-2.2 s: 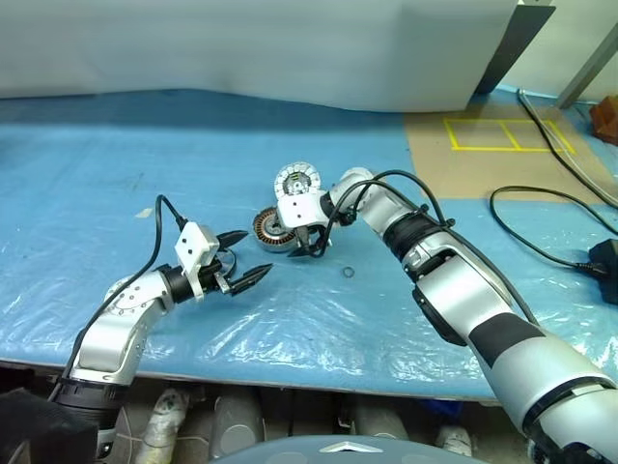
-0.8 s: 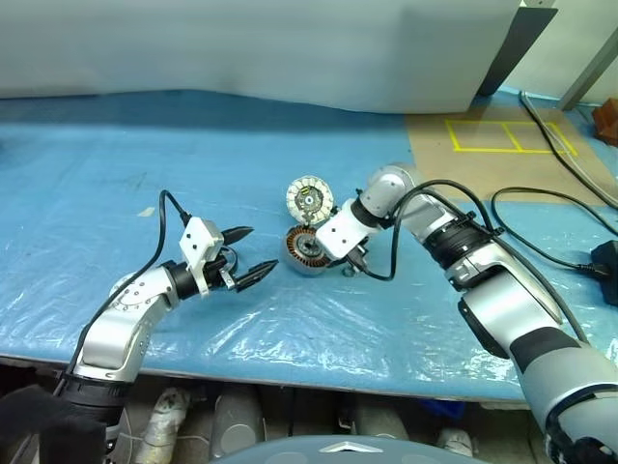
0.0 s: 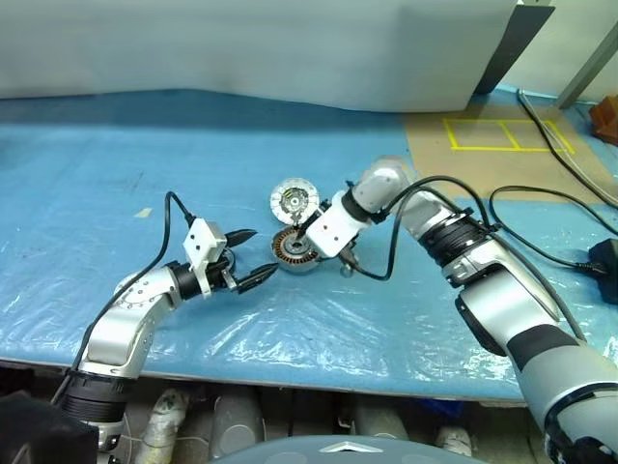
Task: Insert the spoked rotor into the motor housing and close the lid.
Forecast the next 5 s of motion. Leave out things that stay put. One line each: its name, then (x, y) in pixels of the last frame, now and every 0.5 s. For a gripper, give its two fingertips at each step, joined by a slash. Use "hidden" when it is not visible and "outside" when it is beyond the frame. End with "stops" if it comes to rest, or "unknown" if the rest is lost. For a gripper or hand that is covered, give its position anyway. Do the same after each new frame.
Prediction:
small metal ring: (348, 272) (348, 272) (348, 272) (346, 271) (326, 259) (307, 246) (299, 246) stops
left gripper: (258, 231)/(279, 264) (263, 235)/(283, 269) (266, 236)/(284, 272) (268, 235)/(285, 272) (270, 236)/(287, 275) (273, 237)/(288, 277) stops
right gripper: (296, 237)/(314, 261) (325, 239)/(330, 264) (349, 253)/(340, 276) (347, 257)/(337, 278) (326, 248)/(320, 264) (306, 239)/(303, 250) (298, 240)/(295, 251) stops

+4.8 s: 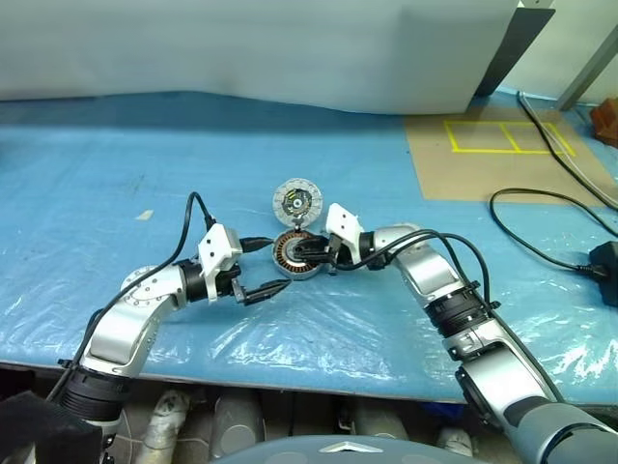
left gripper: (274, 241)/(291, 280) (273, 242)/(289, 282) (272, 243)/(289, 282) (273, 241)/(290, 281) (275, 240)/(293, 279) (275, 239)/(294, 279) (276, 237)/(296, 278) (278, 235)/(297, 276) (271, 239)/(289, 278) (238, 241)/(253, 280) (186, 228)/(188, 272)
right gripper: (295, 245)/(293, 254) (296, 243)/(293, 253) (296, 243)/(294, 252) (296, 241)/(292, 261) (289, 213)/(284, 226) (289, 238)/(288, 243) (289, 237)/(287, 241) (288, 235)/(287, 240) (293, 239)/(291, 244) (290, 238)/(289, 243) (305, 233)/(304, 238)

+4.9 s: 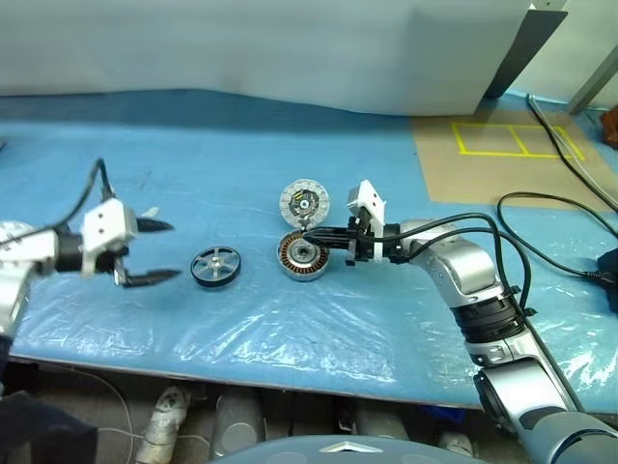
spoked rotor: (215, 267) (215, 267) (218, 264) (221, 262) (222, 262) (222, 264) (254, 257) (294, 244) (305, 244) (306, 248) (307, 251)
left gripper: (175, 227)/(182, 272) (231, 230)/(212, 274) (231, 232)/(212, 274) (231, 233)/(212, 274) (228, 243)/(214, 272) (226, 252)/(217, 271) (254, 245)/(243, 262) (293, 232)/(286, 251) (304, 232)/(298, 251) (305, 235)/(298, 257) (297, 216)/(297, 241)
right gripper: (303, 233)/(302, 238) (310, 235)/(309, 240) (314, 247)/(313, 251) (317, 258)/(316, 263) (319, 261)/(318, 266) (321, 259)/(320, 264) (324, 252)/(323, 256) (333, 250)/(332, 254) (337, 253)/(336, 257) (338, 253)/(337, 257) (320, 246)/(319, 251)

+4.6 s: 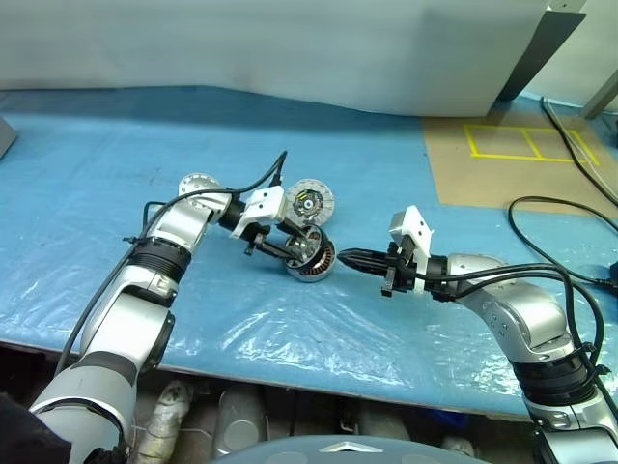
round silver motor lid: (309, 203) (310, 203) (311, 203) (310, 203) (310, 203) (311, 204) (317, 224) (322, 243) (324, 251) stops
left gripper: (305, 236)/(298, 258) (295, 211)/(297, 236) (286, 186)/(295, 215) (278, 180)/(291, 205) (271, 177)/(286, 195) (294, 202)/(294, 207) (311, 223)/(310, 229) (328, 245)/(327, 251) (326, 249)/(325, 256) (304, 239)/(303, 246) (292, 228)/(292, 235)
right gripper: (338, 253)/(337, 257) (315, 245)/(314, 249) (293, 236)/(292, 241) (292, 225)/(291, 230) (302, 224)/(301, 228) (323, 235)/(322, 240) (339, 237)/(338, 241) (356, 238)/(355, 242) (347, 238)/(343, 249) (332, 233)/(320, 264) (323, 233)/(309, 270)

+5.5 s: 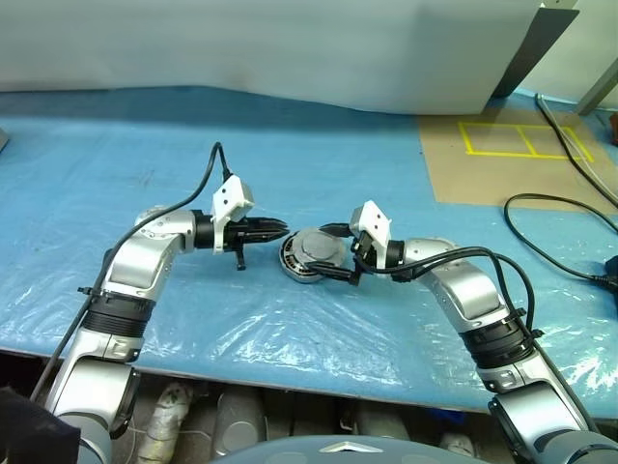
motor housing with copper coils: (305, 257) (304, 257) (295, 249) (291, 249) (287, 248) stops
round silver motor lid: (319, 250) (316, 250) (299, 242) (294, 244) (288, 244) (283, 242) stops
left gripper: (288, 225)/(289, 232) (290, 225)/(291, 232) (292, 222)/(293, 229) (291, 221)/(293, 228) (291, 220)/(293, 227) (290, 220)/(292, 227) (288, 221)/(290, 228) (277, 232)/(279, 239) (270, 230)/(272, 236) (263, 234)/(265, 239) (264, 237)/(266, 242)
right gripper: (319, 228)/(305, 265) (322, 233)/(309, 263) (306, 223)/(293, 251) (299, 225)/(286, 253) (294, 225)/(279, 252) (289, 223)/(273, 250) (286, 223)/(270, 251) (287, 224)/(271, 252) stops

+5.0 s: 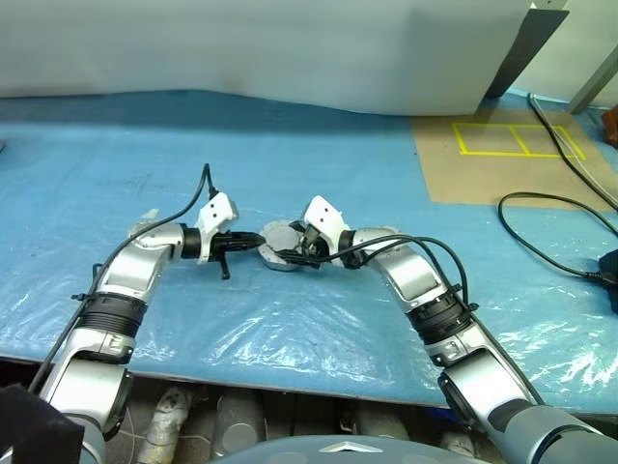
motor housing with copper coils: (283, 246) (286, 246) (286, 246) (285, 246) (281, 246) (278, 246) (282, 221) (287, 188) stops
round silver motor lid: (283, 243) (286, 243) (286, 243) (285, 242) (281, 243) (278, 243) (282, 217) (287, 182) (287, 182) (286, 187) (285, 188)
left gripper: (264, 237)/(266, 242) (267, 239)/(267, 243) (266, 238)/(267, 242) (265, 236)/(266, 241) (261, 236)/(262, 240) (259, 229)/(260, 233) (253, 199)/(252, 203) (253, 188)/(251, 195) (275, 178)/(272, 191) (299, 173)/(292, 188) (298, 175)/(292, 188)
right gripper: (289, 224)/(275, 252) (296, 228)/(282, 261) (327, 217)/(308, 225) (298, 250)/(305, 257) (297, 249)/(302, 256) (295, 248)/(300, 255) (302, 222)/(304, 233) (311, 190)/(309, 203) (311, 189)/(310, 202) (309, 193)/(310, 206) (308, 193)/(310, 206)

